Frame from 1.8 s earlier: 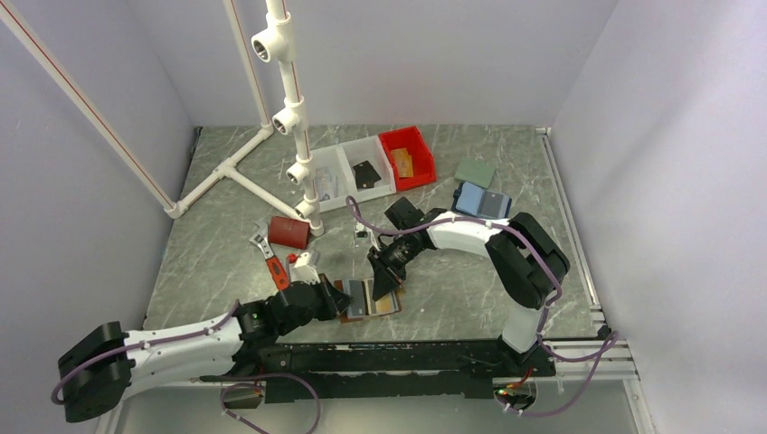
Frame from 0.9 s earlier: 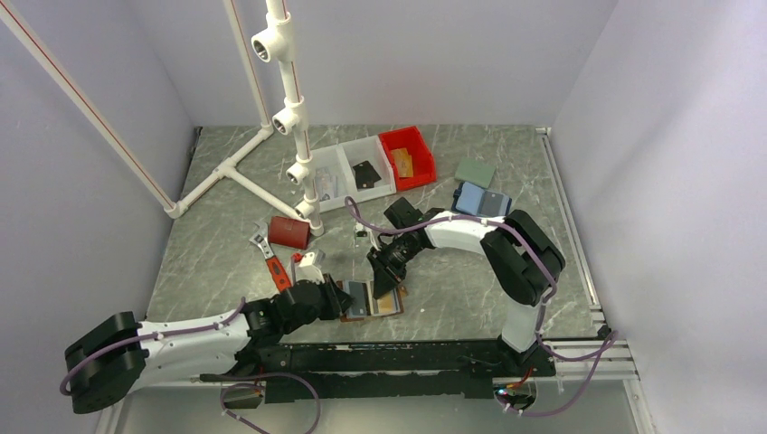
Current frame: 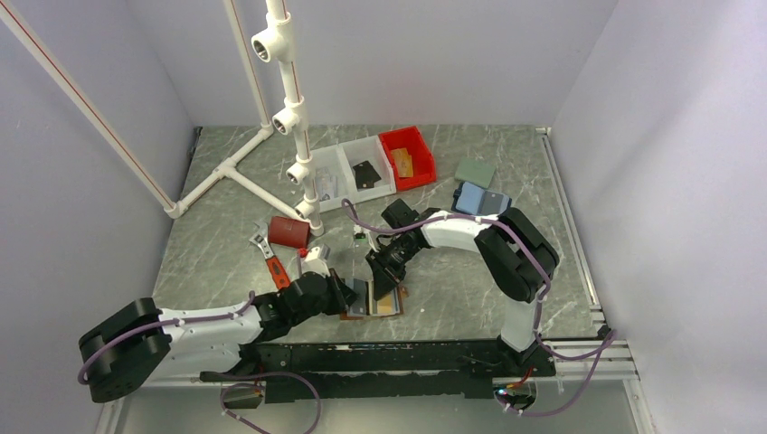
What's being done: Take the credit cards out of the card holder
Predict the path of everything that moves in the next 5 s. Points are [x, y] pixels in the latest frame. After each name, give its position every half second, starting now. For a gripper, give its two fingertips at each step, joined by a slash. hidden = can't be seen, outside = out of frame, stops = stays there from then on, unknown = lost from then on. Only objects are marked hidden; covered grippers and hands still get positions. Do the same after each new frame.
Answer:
brown card holder: [370, 299] [363, 295] [366, 290] [366, 285] [369, 282] [370, 282] [370, 284] [370, 285] [367, 286] [363, 287] [361, 289]
black credit card: [358, 297] [356, 294] [363, 289] [366, 285] [369, 282] [369, 283] [369, 286] stops
robot's left gripper: [359, 294]/[359, 294] [355, 292]/[355, 292] [364, 289]/[364, 289] [366, 284]/[366, 284] [368, 282]/[368, 282] [367, 282]/[367, 282] [362, 282]/[365, 282] [360, 284]/[361, 284] [358, 285]/[358, 285] stops
robot's right gripper: [375, 298]/[376, 296] [374, 297]/[375, 294] [376, 287]/[377, 283] [375, 286]/[375, 283] [376, 282]/[376, 281] [377, 282]/[377, 282] [379, 284]/[379, 284] stops

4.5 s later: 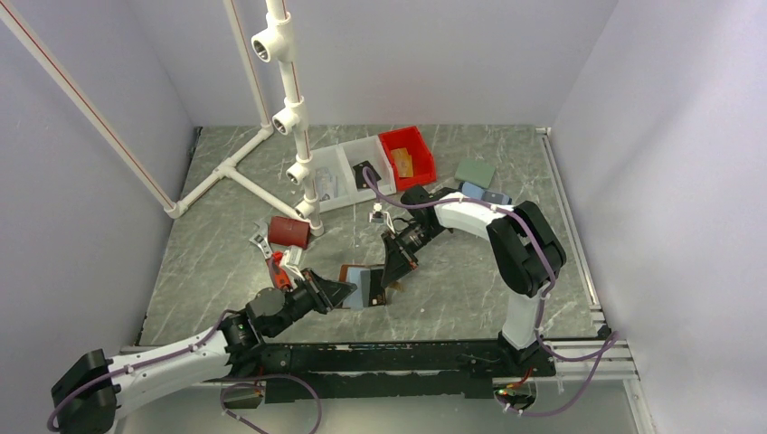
brown card holder: [363, 287] [361, 289] [355, 299] [355, 300] [355, 300] [355, 301] stops
black credit card: [374, 287] [375, 287] [379, 274] [386, 252] [386, 211] [381, 184] [379, 163] [373, 163] [366, 169] stops
robot's left gripper: [355, 285]/[355, 285] [353, 285]/[353, 285] [352, 286]/[352, 286] [351, 288]/[351, 288] [351, 289]/[351, 289] [349, 290]/[349, 290] [348, 291]/[348, 291] [347, 293]/[347, 293] [346, 294]/[346, 294] [347, 298]/[347, 298] [343, 300]/[343, 300]
robot's right gripper: [382, 285]/[382, 285] [385, 284]/[385, 284] [389, 273]/[389, 273] [395, 253]/[395, 253] [394, 212]/[394, 212] [388, 175]/[388, 175] [386, 164]/[386, 164] [377, 162]/[377, 162] [374, 167]/[376, 166] [379, 151]/[384, 146] [387, 202]/[391, 193]

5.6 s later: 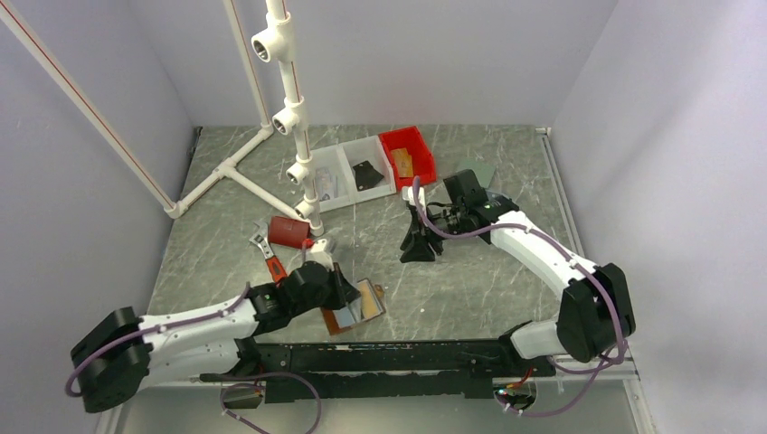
brown card holder: [354, 306] [375, 288] [363, 296] [363, 299] stops
gold credit card: [367, 301] [385, 296] [376, 296] [375, 297] [376, 298] [376, 299] [375, 299] [375, 299] [374, 299] [370, 299] [368, 299]
robot's left gripper: [359, 292]/[359, 292] [380, 277]/[380, 277] [353, 290]/[353, 290] [331, 304]/[336, 303] [329, 287]/[343, 284] [352, 295]/[358, 294] [358, 295]/[363, 294] [358, 299]/[364, 298] [359, 299]/[366, 297] [357, 298]/[363, 295] [357, 298]/[359, 297]
robot's right gripper: [401, 259]/[400, 249] [401, 260]/[400, 250] [395, 278]/[393, 268] [389, 296]/[386, 286] [388, 301]/[386, 296] [388, 300]/[387, 299] [387, 300]/[387, 299] [386, 299]/[386, 299] [385, 298]/[384, 298] [379, 299]/[379, 299] [378, 299]/[378, 299]

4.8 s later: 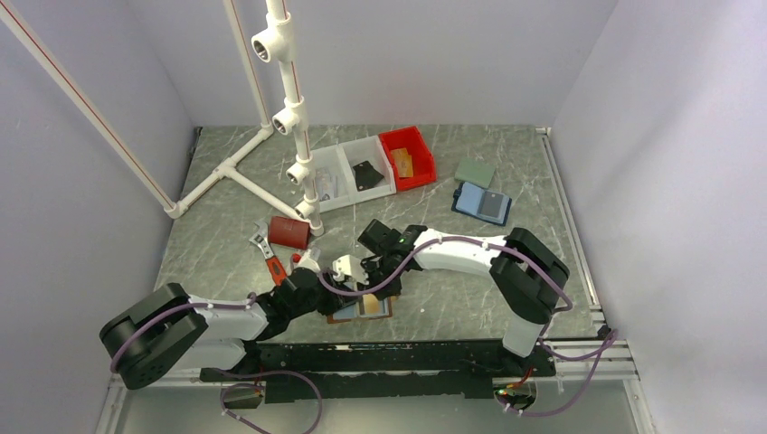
gold credit card: [368, 299] [367, 299] [362, 303] [356, 304] [353, 303] [351, 302] [347, 302] [349, 303] [356, 304] [369, 301] [379, 291]
robot's left gripper: [357, 298]/[361, 296] [358, 297]/[358, 297] [349, 301]/[349, 301] [344, 303]/[344, 303] [342, 304]/[342, 304] [341, 304]/[341, 304] [337, 304]/[337, 304] [335, 302]/[335, 302] [347, 305]/[347, 305] [362, 300]/[362, 300] [362, 297]/[362, 297]
robot's right gripper: [378, 299]/[378, 299] [379, 299]/[379, 299] [373, 296]/[373, 296] [373, 296]/[373, 295] [375, 293]/[375, 291] [380, 291]/[380, 288] [382, 292]/[381, 284] [380, 299]/[377, 286] [379, 294]/[375, 278] [373, 293]/[370, 278] [372, 293]/[372, 293]

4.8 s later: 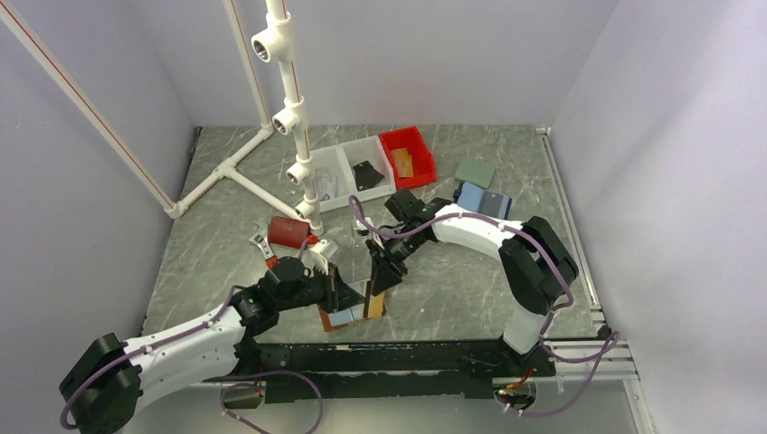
gold credit card: [374, 300] [390, 273] [407, 246] [417, 210] [415, 177] [409, 168] [406, 167] stops
robot's left gripper: [363, 298]/[363, 298] [351, 290]/[359, 294] [330, 289]/[350, 289] [322, 293]/[344, 290] [314, 264]/[343, 262] [306, 240]/[339, 253] [299, 236]/[331, 252] [294, 235]/[327, 250] [291, 235]/[324, 249] [294, 236]/[327, 250] [316, 257]/[344, 265]
robot's right gripper: [372, 293]/[371, 288] [378, 288]/[378, 288] [408, 244]/[408, 244] [420, 213]/[420, 213] [426, 177]/[426, 177] [430, 164]/[430, 164] [418, 152]/[418, 152] [410, 150]/[410, 150] [406, 159]/[405, 144] [414, 172]/[413, 154] [405, 232]/[405, 214]

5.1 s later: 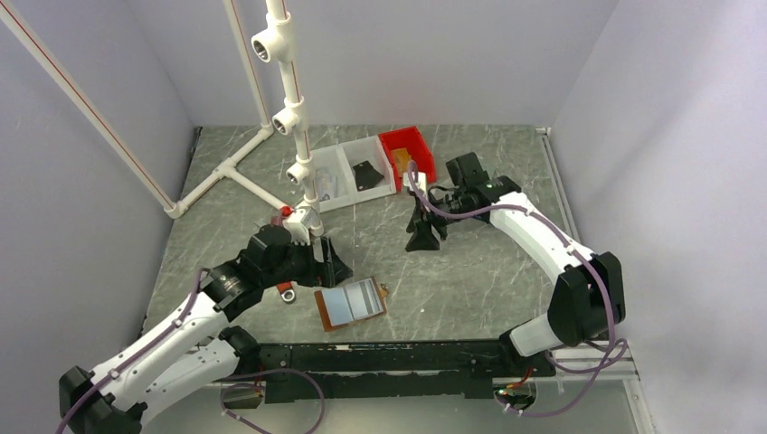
robot's left gripper: [327, 269]/[351, 272] [349, 291]/[384, 290] [351, 296]/[380, 294] [349, 301]/[372, 297] [348, 303]/[371, 298] [349, 305]/[372, 300] [350, 305]/[365, 301] [347, 308]/[365, 303] [351, 305]/[373, 300] [352, 305]/[372, 300] [353, 305]/[360, 302]
robot's right gripper: [406, 249]/[406, 232] [405, 257]/[407, 243] [405, 257]/[407, 243] [405, 257]/[407, 243] [405, 258]/[407, 244] [405, 258]/[407, 245] [405, 259]/[406, 246] [404, 260]/[406, 247] [404, 261]/[405, 249] stops

